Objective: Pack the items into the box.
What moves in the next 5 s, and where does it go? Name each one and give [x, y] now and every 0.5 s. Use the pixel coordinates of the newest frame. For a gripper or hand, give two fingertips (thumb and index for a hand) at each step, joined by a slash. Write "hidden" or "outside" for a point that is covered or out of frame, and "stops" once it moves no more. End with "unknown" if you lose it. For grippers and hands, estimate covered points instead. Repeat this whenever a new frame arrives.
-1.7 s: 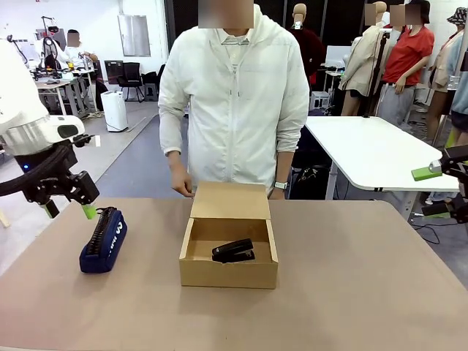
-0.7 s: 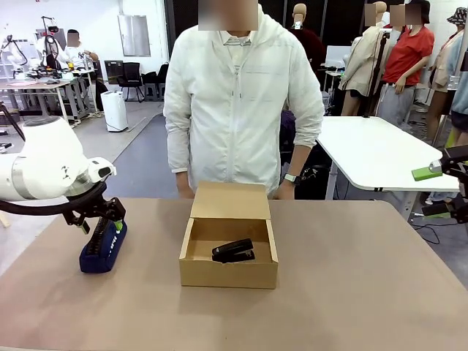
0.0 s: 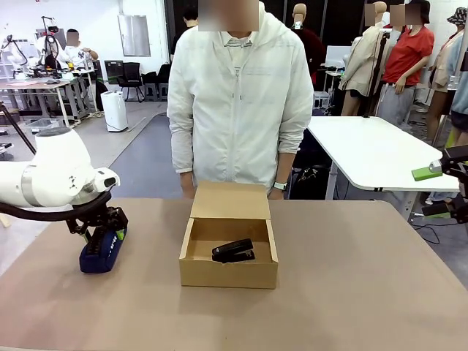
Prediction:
navy CAMPUS pencil case: [103, 241] [103, 241] [102, 241] [79, 194] [70, 181] [144, 164] [179, 176] [199, 197] [218, 217] [229, 236] [230, 249]
robot's left gripper: [120, 238]/[90, 240] [113, 239]/[94, 239] [105, 239]/[102, 239] [87, 197]/[85, 197] [71, 178]/[68, 178] [134, 158]/[133, 158] [234, 200]/[234, 198] [228, 212]/[228, 210] [222, 221]/[222, 220] [230, 236]/[230, 235] [228, 255]/[228, 254]

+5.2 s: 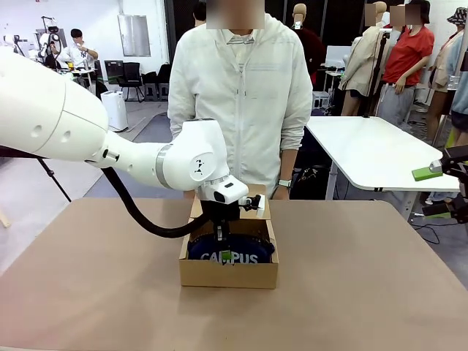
hand on the left: [196, 199]/[193, 207] [196, 199]/[193, 207] [197, 198]/[194, 206] [197, 198]/[194, 206] [201, 191]/[198, 198] [209, 179]/[204, 186] [204, 61]/[208, 51] [204, 90]/[196, 90] [219, 199]/[209, 211] [218, 198]/[210, 209] [218, 175]/[214, 186]
hand on the right: [271, 203]/[274, 211] [272, 203]/[275, 211] [273, 203]/[276, 211] [273, 203]/[276, 211] [272, 194]/[274, 203] [269, 181]/[270, 190] [282, 66]/[279, 56] [254, 89]/[264, 90] [226, 199]/[239, 210] [226, 194]/[238, 206] [229, 169]/[234, 181]
robot's left gripper: [229, 257]/[229, 255] [230, 252]/[231, 241] [224, 210]/[221, 194] [95, 164]/[97, 178] [12, 180]/[23, 209] [27, 170]/[35, 197] [25, 172]/[34, 198] [25, 172]/[34, 198] [25, 172]/[34, 198] [48, 172]/[46, 198] [128, 201]/[113, 224]
robot's right gripper: [423, 213]/[414, 178] [423, 213]/[414, 178] [423, 213]/[414, 178] [423, 213]/[414, 178] [423, 213]/[414, 178] [423, 213]/[414, 178] [423, 213]/[414, 178] [423, 213]/[414, 178] [423, 213]/[414, 178] [410, 214]/[400, 178] [324, 217]/[313, 188]

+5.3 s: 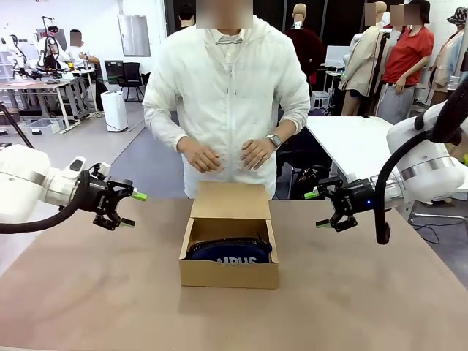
cardboard box with hinged lid: [229, 238] [229, 238] [229, 238] [229, 238] [229, 238] [229, 238] [229, 234] [229, 229] [230, 223] stops
hand on the left: [219, 156]/[219, 165] [195, 197]/[192, 205] [196, 199]/[193, 207] [197, 201]/[194, 208] [198, 202]/[195, 209] stops
hand on the right: [242, 148]/[241, 159] [273, 199]/[276, 207] [275, 197]/[277, 206] [276, 196]/[279, 205] [278, 194]/[280, 204] [277, 194]/[279, 203] [275, 196]/[277, 205] [273, 198]/[276, 207] stops
robot's left gripper: [145, 200]/[134, 224] [142, 201]/[129, 224] [171, 197]/[162, 220] [192, 187]/[191, 211] [201, 189]/[201, 214] [204, 192]/[203, 216] [207, 197]/[206, 216] [205, 187]/[204, 205] [201, 167]/[199, 184] [201, 168]/[199, 186] [203, 171]/[201, 187]
robot's right gripper: [316, 225]/[305, 198] [316, 223]/[305, 196] [296, 224]/[286, 199] [273, 224]/[266, 198] [264, 222]/[259, 196] [259, 217]/[255, 194] [257, 202]/[257, 187] [259, 200]/[258, 185] [260, 185]/[259, 172] [262, 188]/[261, 175] [260, 188]/[258, 176]

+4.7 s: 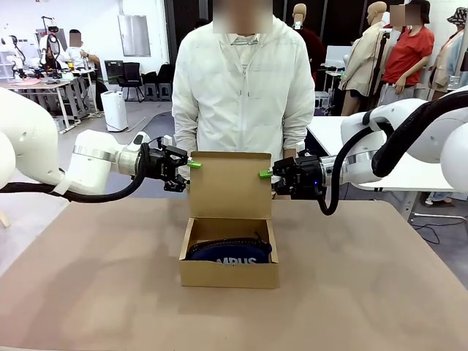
cardboard box with hinged lid: [230, 223] [230, 224] [230, 225] [230, 232] [230, 238] [229, 244] [229, 253] stops
robot's left gripper: [201, 168]/[199, 185] [208, 179]/[207, 192] [209, 187]/[207, 191] [210, 194]/[211, 192] [206, 206]/[210, 204] [201, 214]/[207, 210] [174, 217]/[182, 211] [180, 204]/[185, 196] [213, 226]/[215, 214] [211, 237]/[212, 222] [212, 238]/[213, 222]
robot's right gripper: [262, 188]/[260, 175] [255, 190]/[254, 181] [250, 194]/[253, 192] [256, 197]/[260, 201] [256, 201]/[260, 206] [257, 210]/[263, 219] [282, 202]/[291, 214] [271, 193]/[277, 203] [248, 212]/[249, 227] [250, 217]/[249, 235] [251, 217]/[249, 235]

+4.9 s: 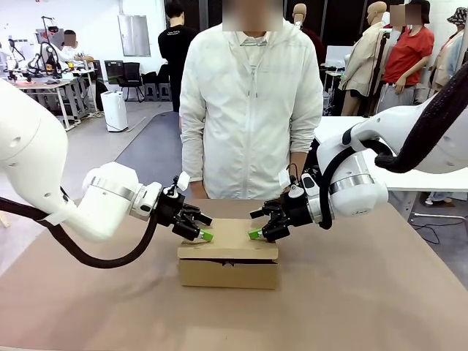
hand on the left: [208, 200]/[205, 209] [212, 200]/[208, 209] [208, 196]/[205, 205] [207, 180]/[206, 190] [214, 223]/[212, 237] [221, 249]/[216, 262] [219, 246]/[217, 257] [219, 251]/[214, 258] [219, 247]/[212, 257] [218, 237]/[210, 250] [214, 227]/[208, 241]
hand on the right: [278, 203]/[281, 211] [287, 203]/[290, 212] [277, 200]/[280, 210] [260, 179]/[259, 188] [233, 226]/[238, 241] [233, 250]/[236, 263] [235, 246]/[236, 257] [243, 241]/[243, 259] [240, 241]/[246, 258] [239, 237]/[249, 253] [243, 230]/[252, 244]
robot's left gripper: [212, 238]/[213, 223] [210, 223]/[212, 210] [167, 176]/[178, 187] [83, 152]/[101, 185] [67, 174]/[76, 209] [67, 164]/[79, 199] stops
robot's right gripper: [251, 217]/[249, 235] [250, 200]/[248, 214] [284, 182]/[282, 171] [368, 176]/[382, 144] [411, 207]/[418, 174] [412, 204]/[421, 170] stops

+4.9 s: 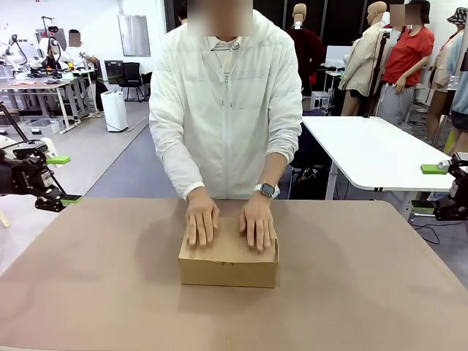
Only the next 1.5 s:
hand on the left: [216, 228]/[210, 243] [205, 221]/[199, 234] [193, 214]/[188, 225] [181, 207]/[177, 216]
hand on the right: [241, 232]/[251, 246] [249, 223]/[256, 235] [256, 214]/[262, 224] [264, 205]/[267, 214]

